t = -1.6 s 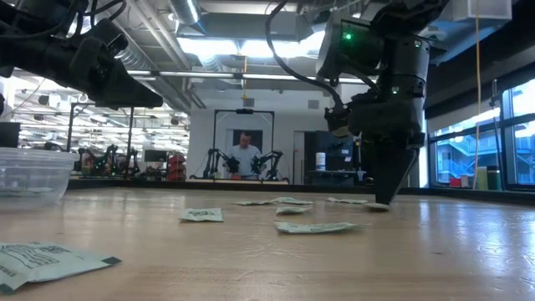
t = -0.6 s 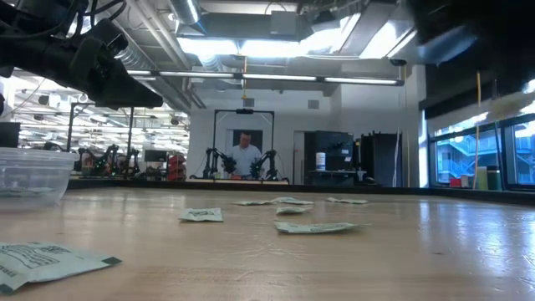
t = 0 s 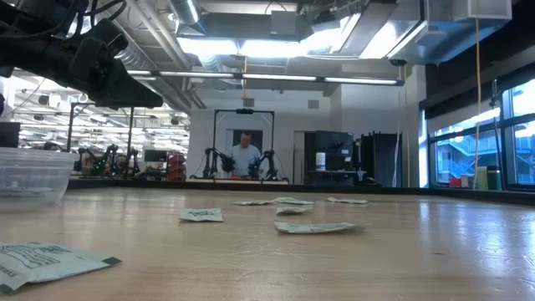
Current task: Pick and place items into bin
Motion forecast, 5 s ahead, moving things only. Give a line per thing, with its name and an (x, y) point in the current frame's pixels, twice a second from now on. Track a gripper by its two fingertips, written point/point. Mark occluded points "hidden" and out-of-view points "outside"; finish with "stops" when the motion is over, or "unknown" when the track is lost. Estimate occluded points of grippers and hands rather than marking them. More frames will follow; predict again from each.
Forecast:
pale green packet: (347, 201) (347, 201) (347, 201) (347, 201) (347, 201) (347, 201) (346, 195) (344, 187) (343, 181) hidden hidden
robot's right gripper: outside outside outside outside (464, 97)/(464, 104) (353, 148)/(356, 150) (350, 196)/(353, 195) (347, 198)/(348, 197) (364, 150)/(364, 150) outside outside

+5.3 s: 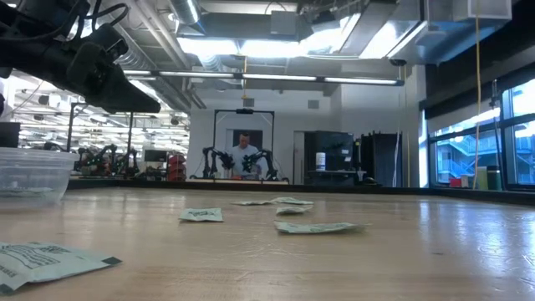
pale green packet: (40, 263) (40, 263) (40, 263) (40, 263) (40, 263) (40, 263) (41, 261) (43, 252) (51, 169) (64, 54) (55, 114)
robot's left gripper: (159, 109)/(158, 107) (159, 109)/(158, 107) (163, 91)/(160, 88) (196, 84)/(192, 80) (178, 67)/(164, 61) (115, 23)/outside (63, 169)/outside (60, 234)/(3, 242) (24, 237)/(8, 239) (63, 74)/(61, 74) (48, 114)/(48, 114)
robot's right gripper: outside outside outside (526, 20)/(521, 33) (401, 61)/(401, 68) (356, 92)/(357, 97) (351, 87)/(353, 92) (352, 87)/(353, 93) (352, 88)/(354, 93) (353, 89)/(354, 94) (355, 92)/(356, 96)

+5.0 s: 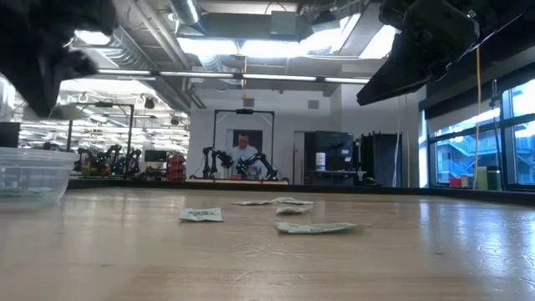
pale green packet: (55, 114) (12, 161) (23, 187) stops
pale green packet: (201, 215) (201, 215) (201, 215) (201, 215) (201, 215) (206, 216) (213, 213) (197, 196) (136, 152) (65, 135) (35, 152)
robot's left gripper: (48, 114)/(48, 114) (22, 158)/(21, 158) (41, 134)/(35, 130) (166, 99)/(156, 89) (221, 155)/(205, 152) (209, 212)/(191, 215) (202, 225)/(187, 229) (196, 215)/(189, 216) (149, 145)/(147, 144) (64, 114)/(62, 113) (19, 162)/(18, 161)

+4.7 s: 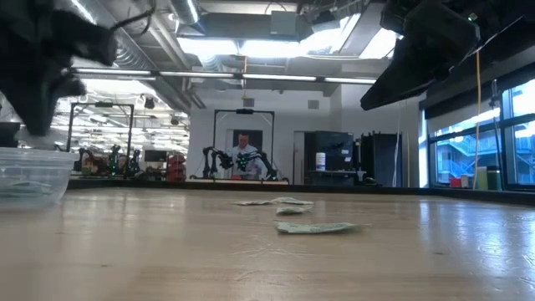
pale green packet: (40, 138) (31, 162) (23, 181) stops
robot's left gripper: (42, 134)/(40, 134) (21, 163)/(17, 162) (89, 128)/(82, 124) (162, 59)/(154, 52) (177, 54)/(167, 44) (180, 35)/(171, 28) (180, 39)/(171, 31) (180, 39)/(171, 31) (179, 43)/(170, 35) (178, 46)/(169, 39) (179, 42)/(170, 36)
robot's right gripper: (359, 97)/(360, 101) (349, 83)/(349, 87) (331, 32)/(328, 39) (326, 35)/(316, 38) (321, 87)/(309, 89) (328, 193)/(318, 187) (339, 232)/(329, 224) (334, 225)/(333, 224) (405, 124)/(403, 126) outside outside

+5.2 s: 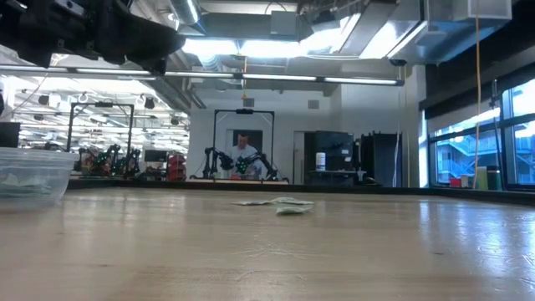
pale green packet: (293, 210) (293, 210) (293, 210) (293, 210) (293, 210) (293, 210) (293, 210) (293, 210) (296, 210) (376, 109) hidden
robot's left gripper: (183, 41)/(175, 35) (186, 43)/(178, 38) (186, 43)/(178, 38) (186, 44)/(178, 38) (184, 49)/(177, 43) (184, 51)/(177, 46) stops
robot's right gripper: outside outside outside (387, 85)/(379, 87) (327, 164)/(321, 159) (322, 208)/(313, 199) (312, 210)/(304, 198) (310, 212)/(301, 200) (306, 208)/(305, 207) (344, 60)/(344, 60) outside

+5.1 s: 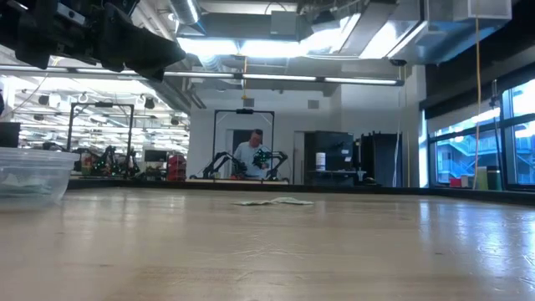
pale green packet: (254, 203) (254, 203) (254, 203) (254, 203) (254, 203) (254, 203) (254, 203) (255, 202) (253, 198) (248, 190) (243, 184)
robot's left gripper: (183, 54)/(176, 48) (184, 52)/(176, 47) (184, 53)/(176, 47) (189, 46)/(183, 39) (242, 89)/(234, 82) (266, 166)/(265, 166) (256, 190)/(255, 191) (252, 205)/(252, 207) (250, 204)/(250, 205) (244, 185)/(243, 185) (239, 180)/(239, 180)
robot's right gripper: outside outside outside outside outside/(520, 6) (484, 101)/(485, 100) (467, 113)/(469, 110) (461, 114)/(463, 111) stops

